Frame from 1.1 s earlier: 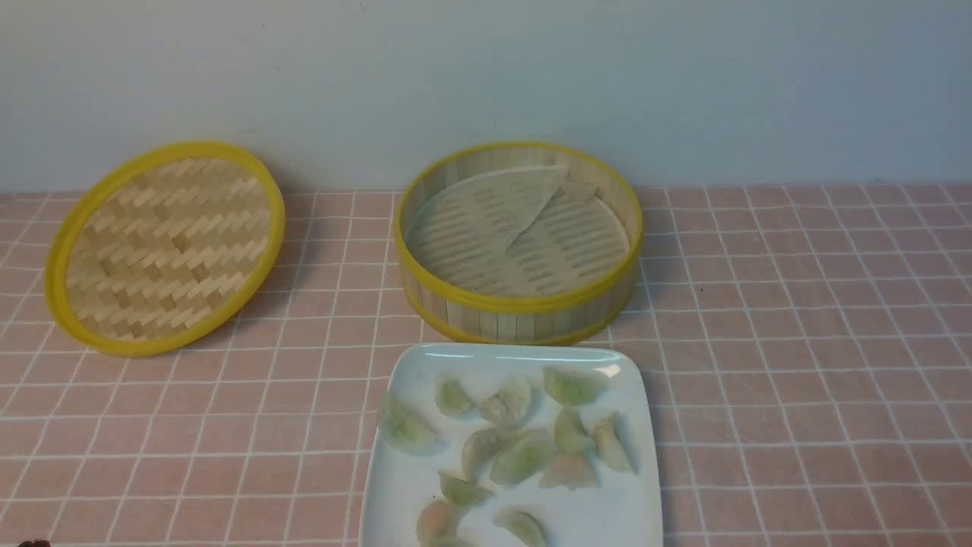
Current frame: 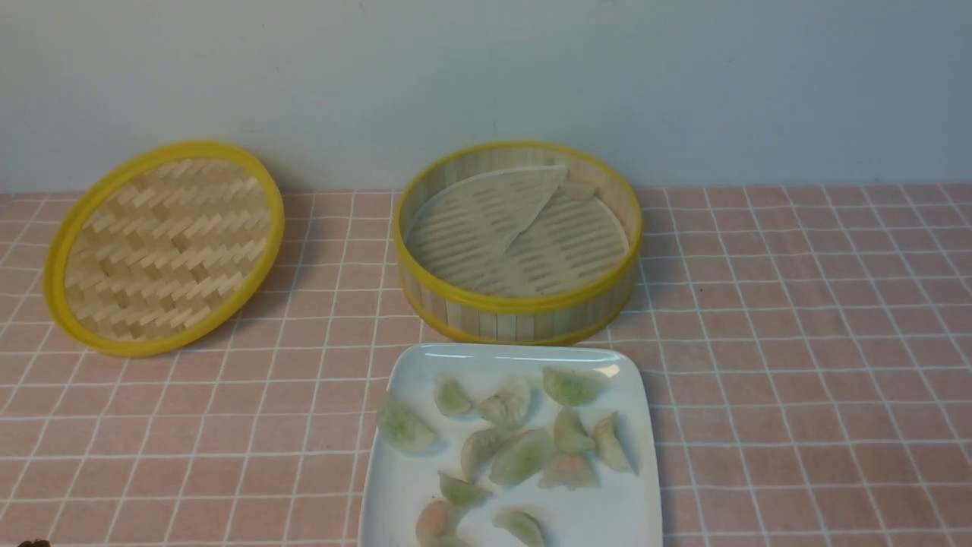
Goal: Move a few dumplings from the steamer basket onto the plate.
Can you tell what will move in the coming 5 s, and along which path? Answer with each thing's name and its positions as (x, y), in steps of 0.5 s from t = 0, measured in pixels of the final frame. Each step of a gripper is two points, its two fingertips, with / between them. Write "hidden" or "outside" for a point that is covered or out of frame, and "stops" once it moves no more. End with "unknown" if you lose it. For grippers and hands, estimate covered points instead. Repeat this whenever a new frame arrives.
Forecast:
pale pink dumpling: (577, 187) (577, 187) (577, 187) (577, 187) (577, 187) (574, 186) (567, 182) (562, 177) (567, 165) (579, 425) (584, 518)
robot's right gripper: outside outside (788, 179)/(788, 179) (592, 114)/(592, 114) (562, 201)/(569, 197) (567, 198)/(591, 178) (560, 203)/(567, 198) (566, 173)/(574, 169) (569, 146)/(577, 143) (595, 430)/(603, 425) (593, 514)/(626, 493)

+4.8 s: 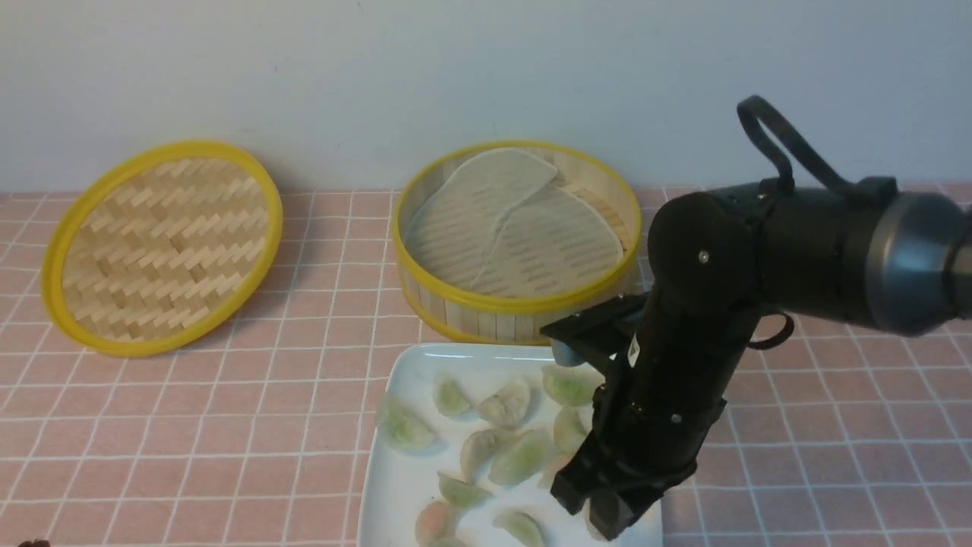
robot's right gripper: (610, 524)/(621, 516) (586, 451)/(616, 434) (870, 283)/(871, 283) outside outside outside outside stops

